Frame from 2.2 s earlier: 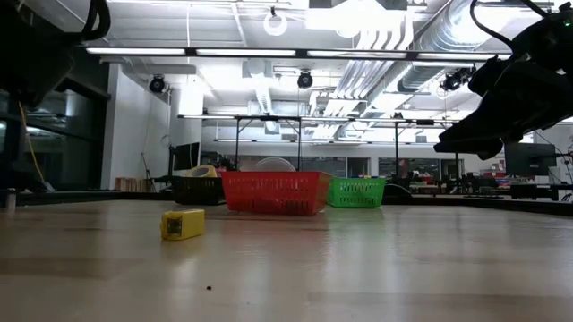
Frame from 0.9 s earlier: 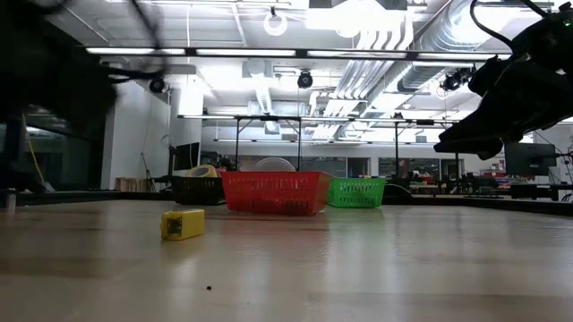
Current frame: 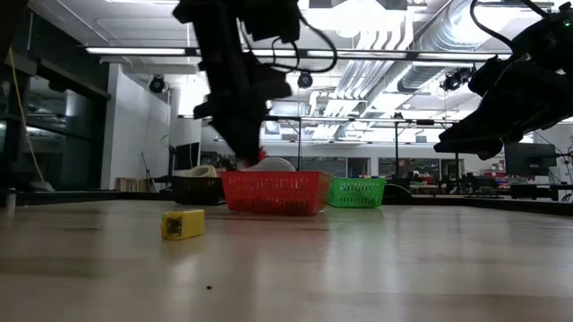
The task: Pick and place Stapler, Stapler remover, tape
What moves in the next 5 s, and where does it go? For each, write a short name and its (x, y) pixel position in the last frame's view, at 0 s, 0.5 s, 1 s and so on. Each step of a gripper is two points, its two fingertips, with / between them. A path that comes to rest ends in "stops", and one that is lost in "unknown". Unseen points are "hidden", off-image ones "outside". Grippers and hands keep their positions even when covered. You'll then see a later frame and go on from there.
red stapler remover: (252, 158) (272, 167) hidden hidden hidden hidden hidden hidden hidden hidden hidden
yellow stapler: (183, 224) (183, 224) (183, 224) (183, 224) (183, 224) (183, 224) (183, 224) (183, 224) (183, 224) (183, 224) (216, 187)
robot's left gripper: (246, 165)/(251, 165) (269, 171)/(271, 172) (278, 177)/(285, 179) (262, 151)/(279, 150) (222, 125)/(260, 117) (178, 146)/(231, 139) (161, 190)/(218, 189) (151, 207)/(211, 208) (149, 225)/(209, 228) (163, 236)/(195, 238) (190, 223)/(199, 224)

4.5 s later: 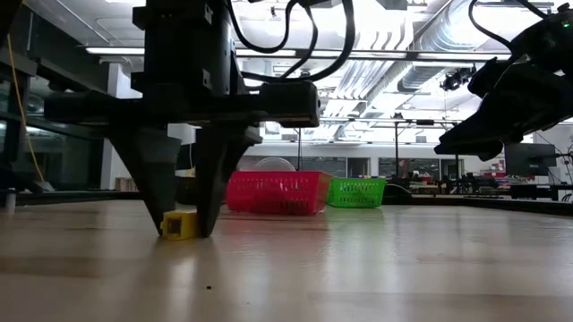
yellow stapler: (183, 224) (216, 187) (251, 159) (286, 164) (294, 164) hidden hidden hidden hidden hidden hidden
robot's left gripper: (163, 236)/(195, 238) (190, 223)/(199, 224) (249, 163)/(254, 164) (286, 167)/(289, 168) (303, 169)/(308, 171) (294, 167)/(301, 172) (303, 139)/(307, 142) (284, 143)/(286, 144) (200, 144)/(197, 143) (162, 120)/(153, 114) (142, 104)/(129, 95)

